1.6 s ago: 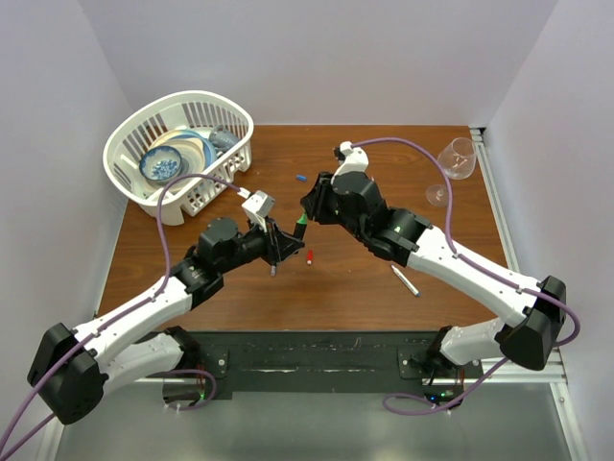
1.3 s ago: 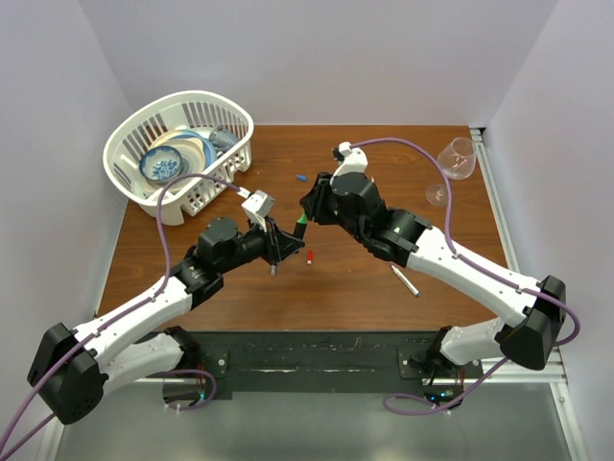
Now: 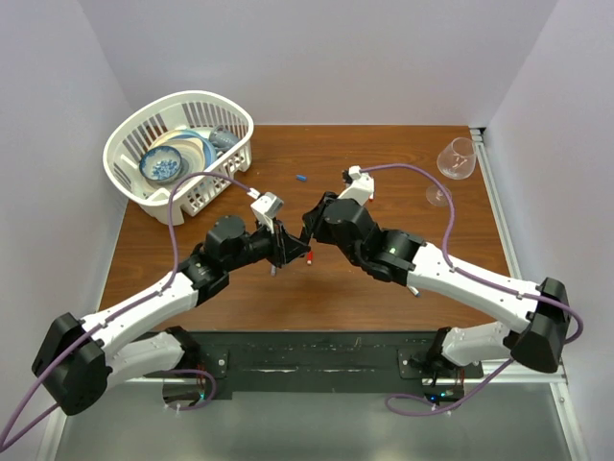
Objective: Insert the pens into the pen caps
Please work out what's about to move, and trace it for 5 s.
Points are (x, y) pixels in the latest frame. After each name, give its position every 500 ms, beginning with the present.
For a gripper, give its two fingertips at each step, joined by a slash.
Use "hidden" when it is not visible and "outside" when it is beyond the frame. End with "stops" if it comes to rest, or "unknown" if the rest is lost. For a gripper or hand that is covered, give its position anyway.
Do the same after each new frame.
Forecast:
black highlighter with green tip: (303, 240) (301, 249) (298, 257) (299, 266) (301, 273) (301, 274) (302, 277) (303, 283) (302, 285) (299, 285) (292, 290)
green highlighter cap: hidden hidden (302, 244) (305, 252) (308, 260) (308, 262) (308, 265) (309, 272) (307, 274) (304, 274) (297, 279)
robot's left gripper: (306, 243)/(308, 244) (302, 231)/(304, 233) (301, 263)/(301, 266) (303, 278)/(303, 281) (303, 282)/(303, 285) (303, 284)/(303, 287) (304, 287)/(303, 290) (308, 293)/(307, 295) (306, 294)/(306, 297) (301, 294)/(301, 296) (295, 299)/(295, 301)
robot's right gripper: (304, 218)/(312, 220) (297, 229)/(326, 224) (305, 240)/(322, 217) (299, 264)/(307, 244) (302, 267)/(310, 248) (304, 267)/(313, 248) (305, 273)/(306, 270) (307, 281)/(308, 278) (306, 283)/(307, 280) (302, 285)/(304, 282) (297, 291)/(299, 288)

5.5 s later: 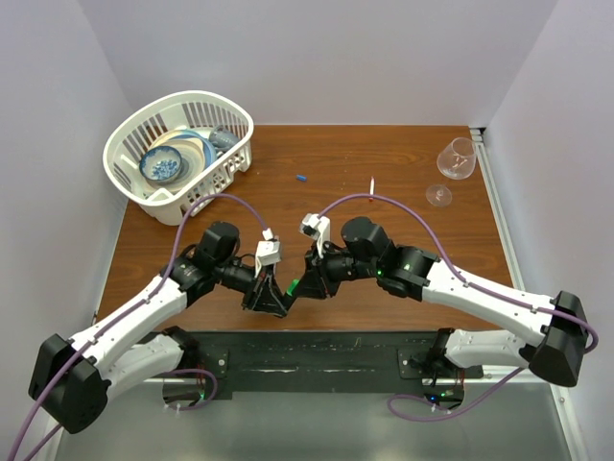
black highlighter with green tip: (287, 299) (284, 302) (284, 303) (286, 287) (284, 273) (288, 271) (290, 263) (289, 254) (288, 255) (287, 255) (287, 249)
green highlighter cap: (293, 287) (289, 290) (289, 291) (288, 275) (282, 260) (287, 260) (289, 250) (286, 241) (285, 243) (283, 243) (284, 235)
robot's left gripper: (289, 306)/(289, 308) (286, 308)/(286, 310) (290, 315)/(290, 317) (294, 297)/(292, 300) (296, 283)/(295, 287) (297, 279)/(296, 282) (299, 267)/(299, 270) (299, 261)/(299, 265) (299, 263)/(298, 266) (298, 270)/(297, 273) (300, 258)/(297, 271)
robot's right gripper: (294, 300)/(295, 298) (288, 302)/(290, 299) (288, 304)/(289, 302) (284, 284)/(287, 281) (278, 270)/(282, 266) (284, 286)/(292, 272) (294, 290)/(304, 275) (289, 271)/(300, 256) (285, 255)/(293, 245) (281, 258)/(282, 256) (281, 249)/(283, 246)

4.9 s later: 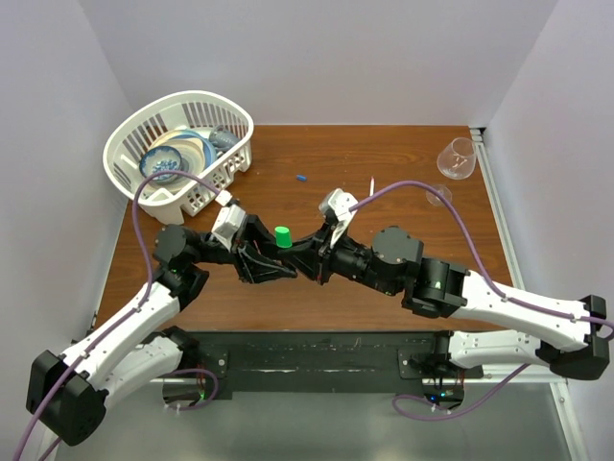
black highlighter with green tip: (286, 250) (291, 243) (290, 244) (292, 250) (299, 272) (292, 277) (285, 276) (284, 277) (285, 279) (285, 272) (284, 266)
green highlighter cap: (283, 236) (290, 230) (289, 229) (291, 235) (295, 254) (287, 260) (280, 259) (279, 261) (281, 264) (280, 256) (277, 253)
robot's left gripper: (300, 258)/(297, 272) (300, 262)/(299, 263) (300, 259)/(299, 261) (297, 247)/(294, 275) (289, 215)/(290, 244) (289, 219)/(289, 242) (288, 227)/(288, 243) (287, 231)/(288, 246) (289, 229)/(289, 249) (288, 242)/(288, 245) (279, 245)/(278, 248)
robot's right gripper: (281, 250)/(283, 247) (285, 242)/(287, 239) (280, 252)/(286, 245) (288, 259)/(290, 257) (293, 281)/(294, 277) (285, 286)/(287, 283) (279, 284)/(280, 281) (279, 285)/(280, 282) (279, 285)/(280, 281) (279, 279)/(281, 276) (279, 274)/(280, 270)

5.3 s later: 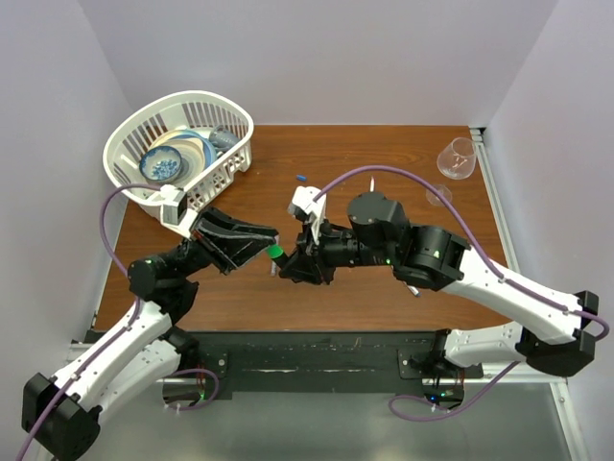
black highlighter with green tip: (283, 262) (294, 255) (300, 251) (304, 243) (308, 240) (309, 242) (310, 235) (311, 226) (312, 218) (310, 225) (303, 240)
green highlighter cap: (274, 251) (286, 242) (293, 236) (297, 229) (303, 227) (303, 231) (305, 224) (308, 214) (310, 204) (309, 211) (307, 217)
robot's left gripper: (280, 237)/(279, 240) (293, 229)/(292, 231) (298, 225)/(298, 228) (307, 219)/(307, 221) (314, 216)/(314, 219) (314, 223)/(314, 227) (306, 215)/(307, 218) (301, 216)/(301, 219) (311, 173)/(313, 180) (257, 163)/(285, 171) (220, 226)/(252, 229)
robot's right gripper: (281, 266)/(282, 262) (289, 259)/(290, 255) (295, 255)/(296, 252) (299, 248)/(301, 244) (303, 241)/(304, 237) (306, 244)/(307, 240) (301, 235)/(301, 231) (296, 242)/(296, 238) (302, 216)/(303, 212) (303, 231)/(306, 229) (296, 247)/(299, 247)

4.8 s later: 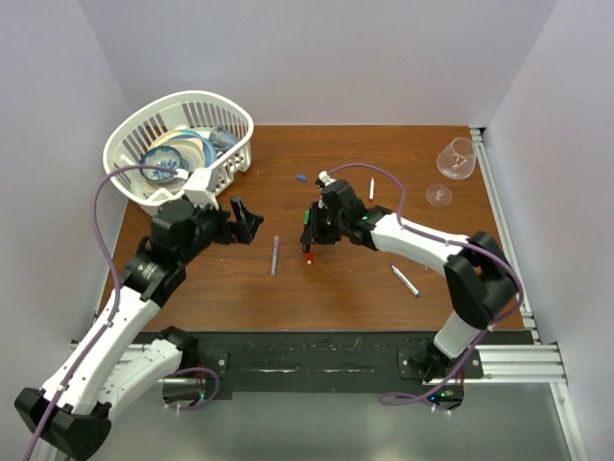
black highlighter with green tip: (306, 231) (298, 251) (301, 254) stops
green highlighter cap: (307, 217) hidden hidden hidden (305, 241) (305, 241) (305, 241) (305, 241) (305, 241) hidden hidden
white marker with blue tip: (405, 280) (405, 280) (405, 280) (405, 280) (405, 280) (405, 281) (403, 284) (386, 276) (342, 242) (318, 228) (307, 224)
robot's left gripper: (230, 213)/(261, 217) (211, 224)/(244, 228) (210, 225)/(243, 228) (214, 226)/(247, 231) (220, 227)/(251, 232) (220, 227)/(252, 233) (221, 227)/(252, 233) (246, 234)/(270, 242) (281, 240)/(296, 246) (308, 237)/(320, 245) (319, 241)/(320, 241)
robot's right gripper: (303, 240)/(306, 240) (294, 255)/(298, 255) (297, 256)/(309, 258) (349, 235)/(366, 230) (396, 262)/(407, 257) (390, 269)/(400, 264) (393, 274)/(397, 272) (382, 262)/(383, 262) (339, 226)/(340, 225) (320, 215)/(321, 215) (316, 216)/(317, 216)

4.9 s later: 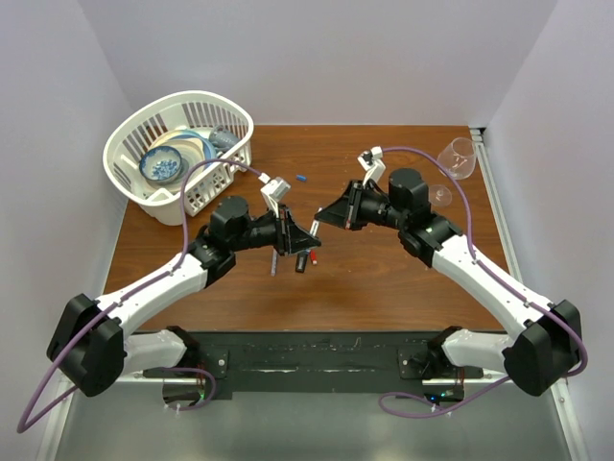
white marker with blue tip: (314, 228) (278, 207) (248, 212) (242, 217) stops
small blue pen cap: (301, 178) (301, 178) (301, 178) (301, 178) (302, 180) (305, 194) (311, 208) (319, 219) (324, 223) stops
robot's left gripper: (319, 240)/(319, 241) (284, 219)/(286, 219) (250, 226)/(252, 227) (245, 229)/(247, 230) stops
robot's right gripper: (316, 217)/(317, 217) (320, 193)/(330, 192) (305, 160)/(318, 162) (294, 159)/(307, 161) (287, 167)/(298, 169) (286, 185)/(296, 185) (298, 208)/(307, 205) (306, 220)/(314, 215) (313, 222)/(320, 218) (324, 213)/(333, 215) (324, 215)/(332, 219)

